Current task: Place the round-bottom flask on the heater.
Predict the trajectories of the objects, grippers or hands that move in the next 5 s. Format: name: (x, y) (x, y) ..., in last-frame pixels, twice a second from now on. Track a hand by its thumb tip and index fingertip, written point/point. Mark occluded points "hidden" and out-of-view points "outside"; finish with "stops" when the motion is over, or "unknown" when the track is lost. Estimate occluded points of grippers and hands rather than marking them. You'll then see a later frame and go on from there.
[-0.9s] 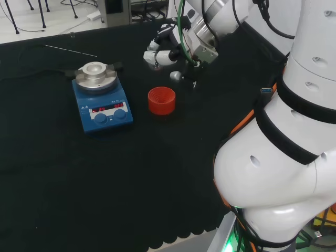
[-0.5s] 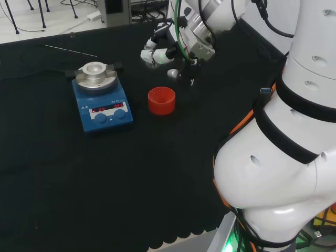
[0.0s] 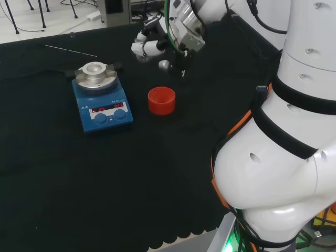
clear glass round-bottom flask: (142, 52) (125, 47) (107, 47) (95, 53) (90, 57) (90, 58) (91, 60) (93, 61) stops
robot hand: (133, 47)/(136, 41) (116, 43)/(119, 37) (98, 42)/(101, 36) (85, 48)/(88, 42) (80, 52)/(83, 46) (81, 53)/(84, 47) (82, 55)/(85, 49) (84, 57)/(87, 51) (86, 60)/(89, 53) (87, 61)/(90, 53) (89, 61)/(95, 50)

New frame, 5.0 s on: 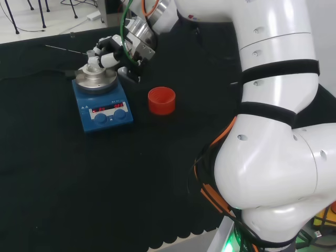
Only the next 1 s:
robot hand: (89, 61)/(95, 50) (91, 57)/(96, 40) (94, 52)/(100, 33)

